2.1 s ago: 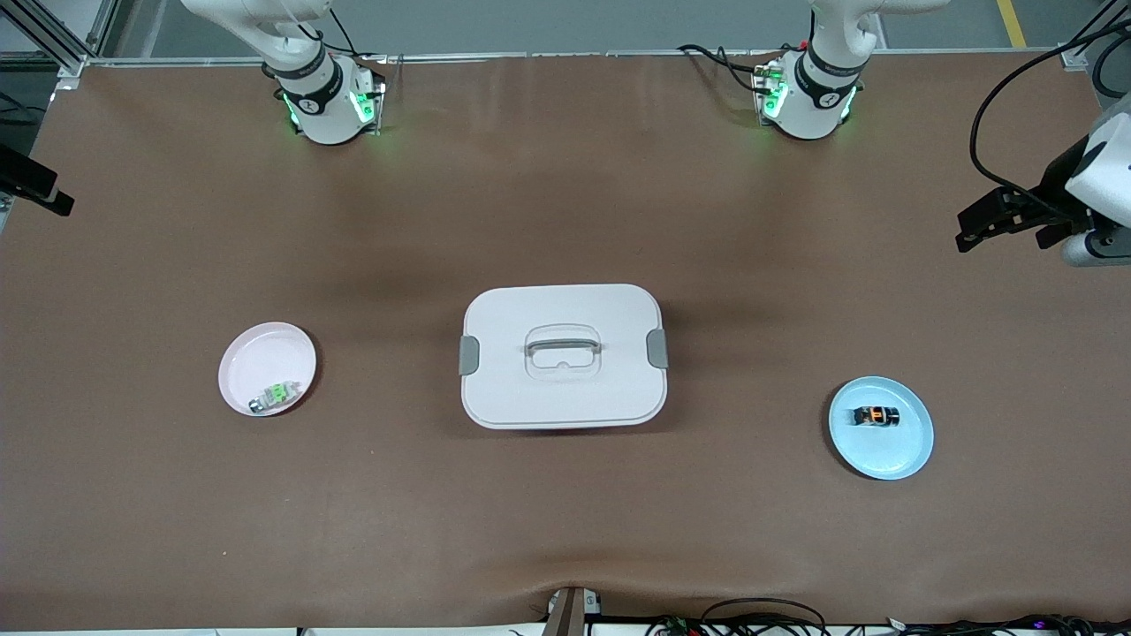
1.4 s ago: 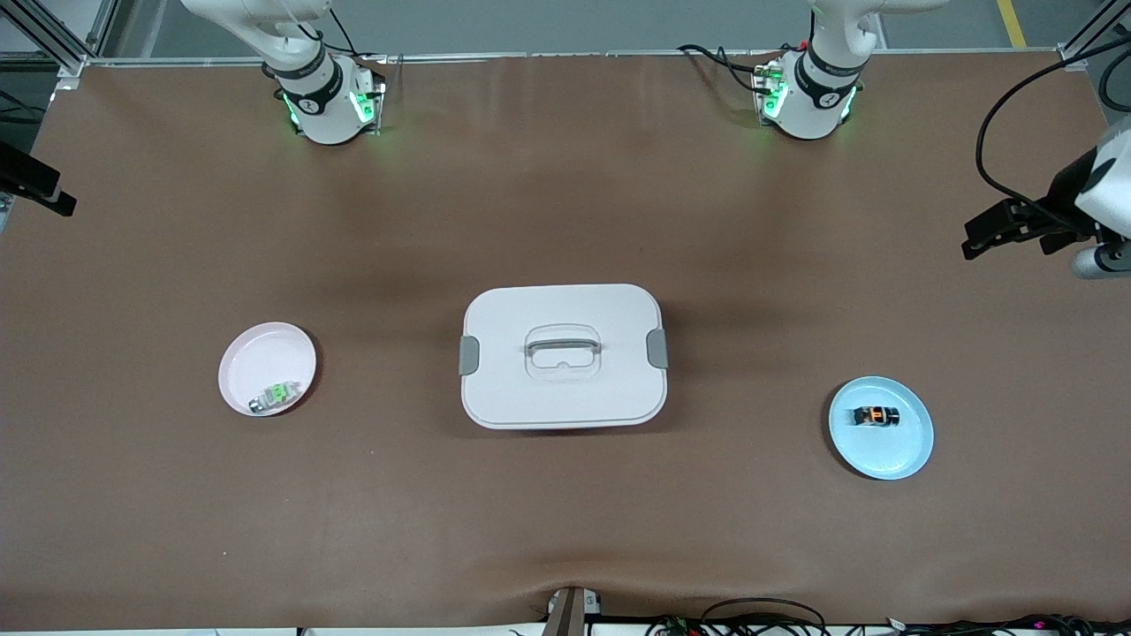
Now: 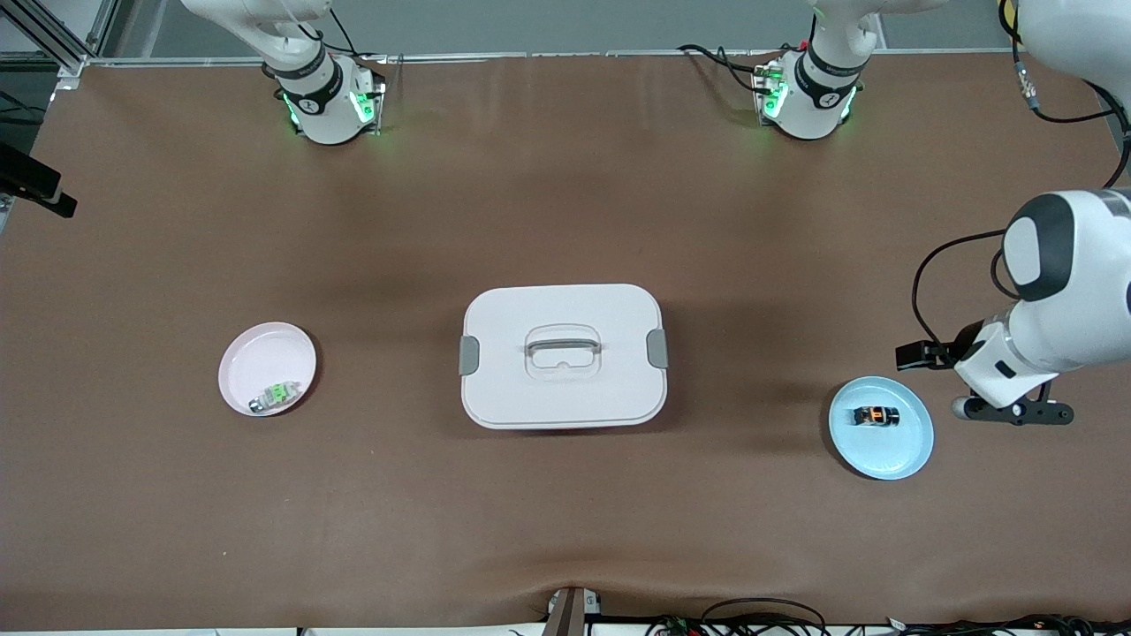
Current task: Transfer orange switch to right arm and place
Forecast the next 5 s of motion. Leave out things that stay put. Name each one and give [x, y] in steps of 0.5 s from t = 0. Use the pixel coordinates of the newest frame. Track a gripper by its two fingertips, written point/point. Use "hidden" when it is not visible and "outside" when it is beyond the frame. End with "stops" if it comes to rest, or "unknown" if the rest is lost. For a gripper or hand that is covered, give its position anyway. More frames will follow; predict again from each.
robot's left gripper: [901, 365]/[960, 369] [893, 390]/[947, 394] [867, 403]/[918, 409] [861, 410]/[910, 416] [856, 419]/[905, 423] [854, 421]/[903, 424] [851, 418]/[899, 421] [850, 415]/[898, 418] [854, 416]/[891, 418] [856, 417]/[892, 418] [869, 414]/[906, 412]

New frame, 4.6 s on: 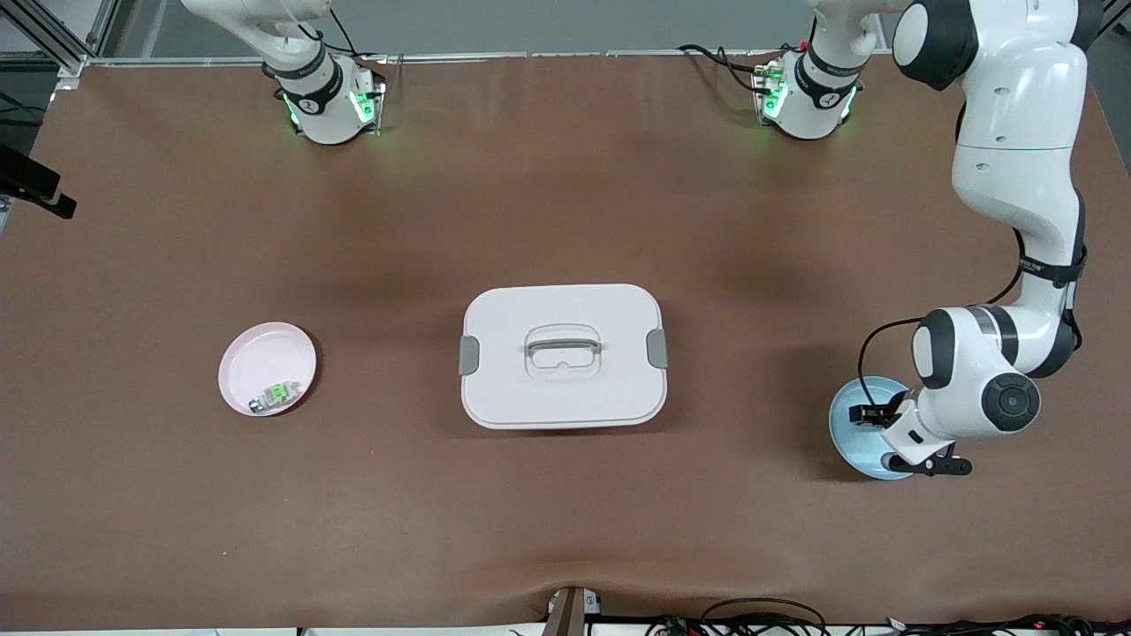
black and orange switch: [878, 415] [894, 408] [921, 364] [941, 323] [895, 310] [806, 305] [683, 277] [610, 247] [558, 237] [518, 226] [514, 223]
robot's left gripper: [857, 417]/[893, 418] [876, 409]/[913, 405] [902, 374]/[939, 363] [920, 338]/[941, 315] [881, 323]/[890, 285] [793, 323]/[797, 277] [678, 296]/[683, 248] [605, 265]/[611, 217] [552, 257]/[555, 209] [514, 245]/[515, 199] [508, 238]/[510, 194]
robot's right gripper: outside/[70, 211] outside/[69, 211] outside/[68, 211] outside/[66, 213] outside/[63, 216] outside/[70, 228] [47, 233]/[114, 230] [162, 196]/[210, 178] [289, 190]/[330, 167] [360, 189]/[401, 168] [429, 196]/[470, 173]

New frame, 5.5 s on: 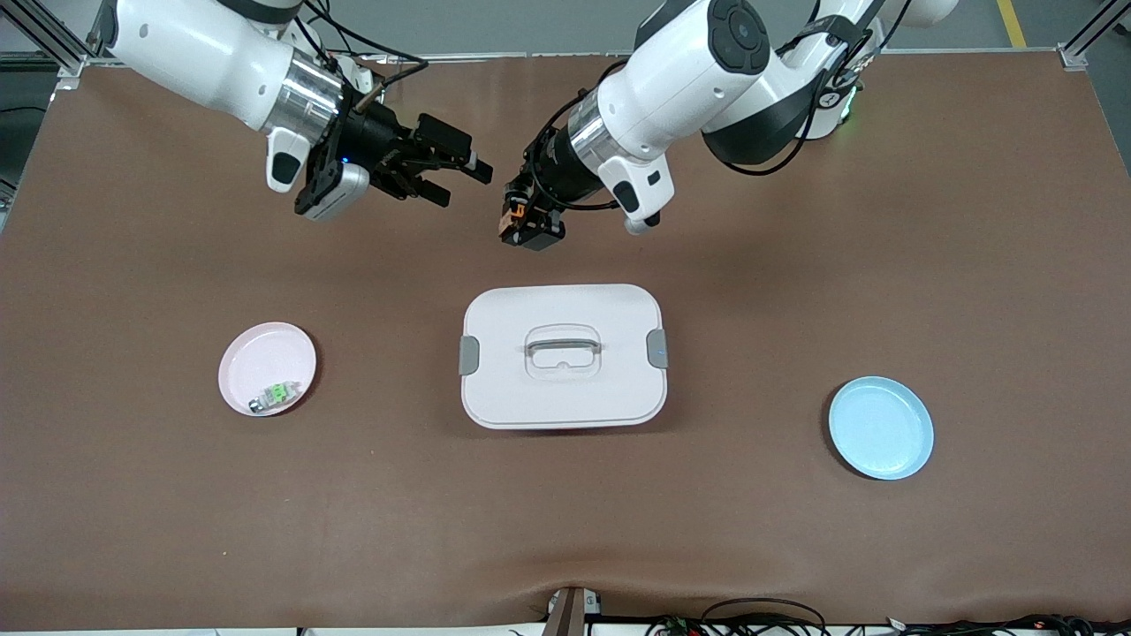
black and orange switch: [511, 219] [511, 219] [511, 219] [511, 219] [510, 220] [509, 221] [508, 222] [506, 227] [473, 247] [384, 268] [276, 273]
robot's left gripper: [507, 238]/[510, 194] [507, 238]/[510, 194] [507, 238]/[510, 194] [507, 238]/[510, 194] [507, 240]/[510, 196] [507, 241]/[510, 197] [507, 244]/[511, 191] [510, 249]/[514, 189] [531, 264]/[536, 207] [584, 298]/[584, 239] [634, 322]/[635, 263]
robot's right gripper: [452, 199]/[492, 177] [468, 213]/[508, 193] [491, 223]/[530, 204] [491, 223]/[531, 204] [512, 220]/[530, 210] [512, 220]/[530, 211] [512, 221]/[530, 212] [511, 225]/[530, 215] [474, 242]/[492, 229] [376, 268]/[394, 250] [259, 278]/[275, 258]

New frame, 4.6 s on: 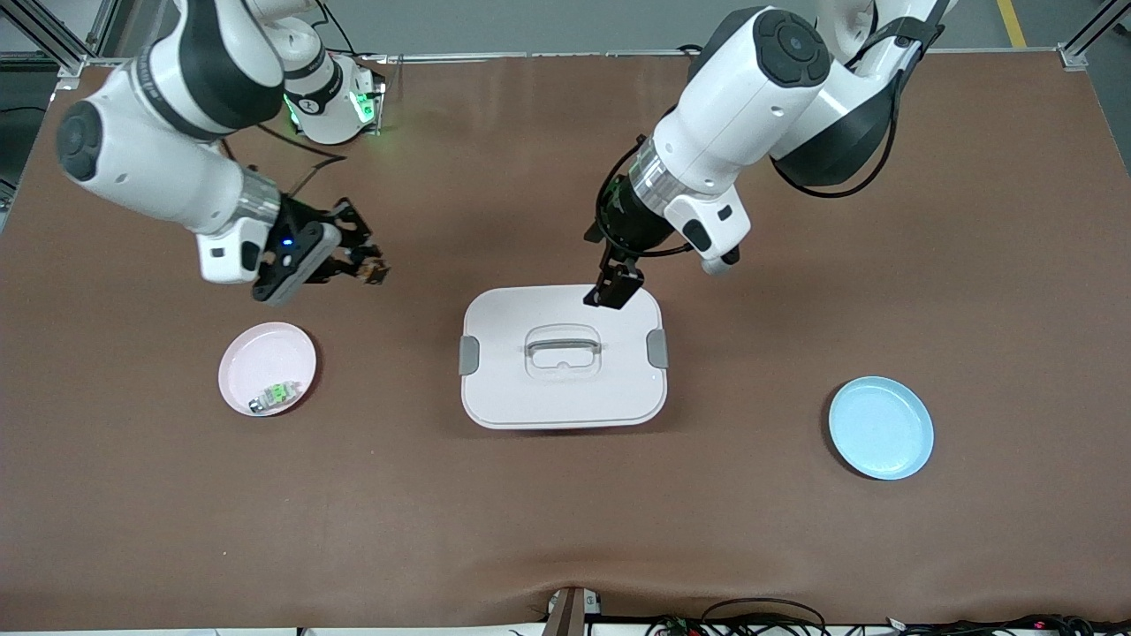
black and orange switch: [373, 270] [263, 274] [232, 289] [217, 302] [226, 320] [241, 338] [256, 346] [264, 351] stops
robot's left gripper: [590, 301]/[589, 242] [640, 324]/[643, 265] [712, 357]/[721, 302] [794, 385]/[809, 332] [816, 377]/[852, 338] [826, 368]/[871, 340] [825, 362]/[879, 348] [871, 357]/[934, 357] [910, 360]/[973, 352] [919, 336]/[985, 328] [930, 308]/[999, 300]
robot's right gripper: [359, 272]/[376, 253] [250, 279]/[266, 259] [200, 299]/[213, 278] [203, 311]/[216, 291] [209, 329]/[223, 310] [226, 348]/[238, 330] [241, 355]/[252, 337] [254, 362]/[264, 344] stops

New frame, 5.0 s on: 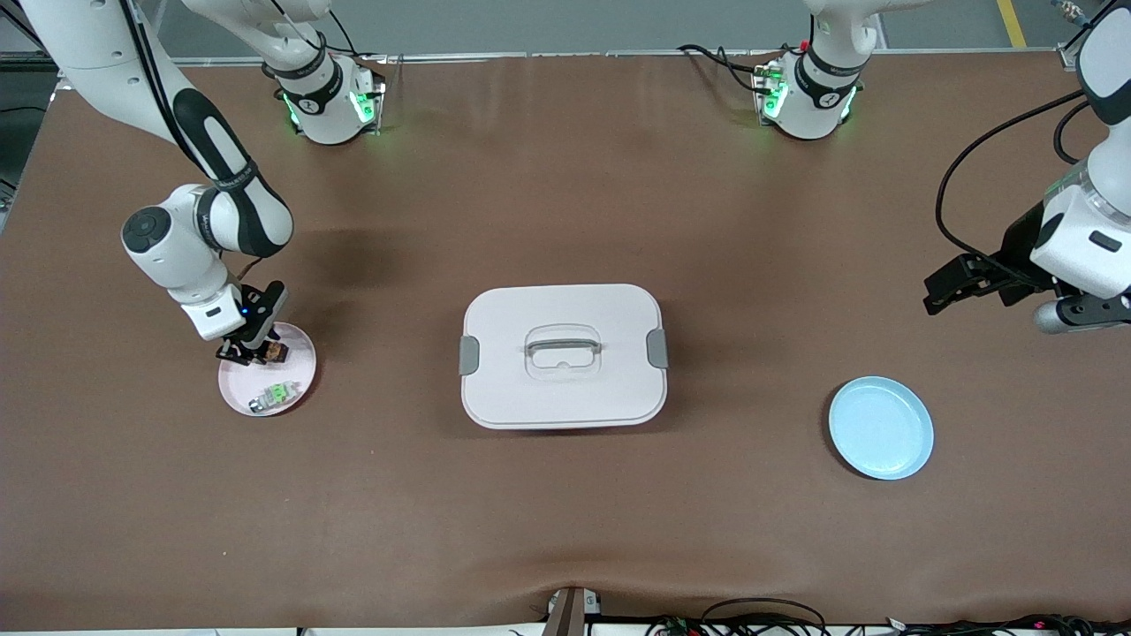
robot's left gripper: [930, 309]/[999, 301] [926, 291]/[995, 283] [951, 269]/[1018, 257] [959, 233]/[1026, 224] [963, 221]/[1035, 216] [961, 236]/[1032, 233] stops
robot's right gripper: [259, 362]/[271, 340] [250, 370]/[274, 332] [250, 371]/[276, 332] [239, 371]/[270, 332] [214, 361]/[254, 327] [171, 355]/[217, 327] [92, 349]/[148, 331] [64, 340]/[123, 337] [23, 312]/[87, 311] [13, 289]/[80, 285] [12, 275]/[80, 271]

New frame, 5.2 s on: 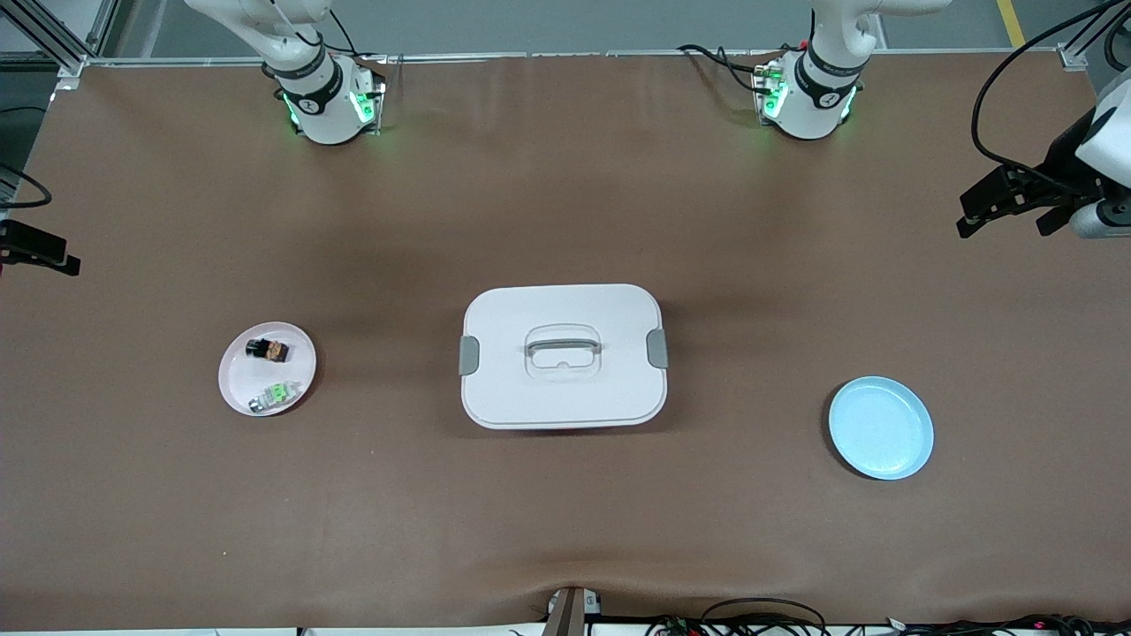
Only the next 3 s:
robot's right gripper: [2, 273]/[75, 269] outside/[72, 243] outside/[71, 227] [5, 217]/[79, 215] outside/[72, 200] stops

